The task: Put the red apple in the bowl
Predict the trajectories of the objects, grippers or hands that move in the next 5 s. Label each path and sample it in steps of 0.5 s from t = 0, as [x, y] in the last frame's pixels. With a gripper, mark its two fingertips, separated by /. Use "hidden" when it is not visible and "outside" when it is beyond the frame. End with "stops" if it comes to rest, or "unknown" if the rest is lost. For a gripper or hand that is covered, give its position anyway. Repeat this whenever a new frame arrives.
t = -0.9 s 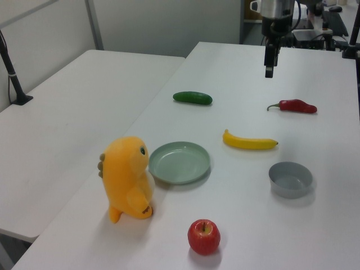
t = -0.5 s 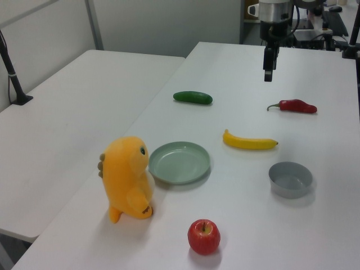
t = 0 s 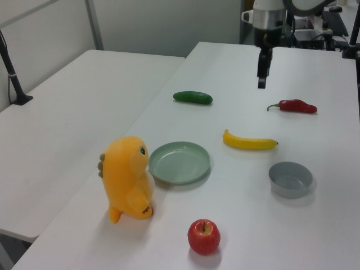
red apple: [204, 237] [204, 237] [204, 237] [204, 237] [204, 237] [204, 237] [201, 234] [208, 188] [266, 156] [284, 159] [292, 167]
gripper: [265, 78]/[262, 90] [235, 112]/[231, 126] [212, 162]/[213, 183] [202, 200]/[206, 226] [198, 212]/[203, 240] [199, 218]/[206, 247] [199, 226]/[204, 249] [199, 181]/[202, 201] [262, 151]/[270, 168] [290, 141]/[302, 155] [285, 158]/[297, 173]

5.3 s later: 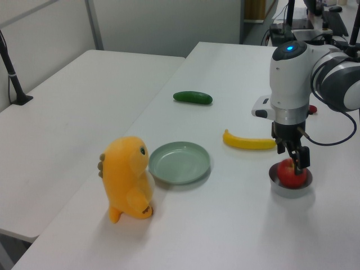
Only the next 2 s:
gripper: [283, 154]/[299, 174] [279, 146]/[291, 167] [270, 103]/[262, 118] [271, 78]/[260, 89] [270, 76]/[258, 88]

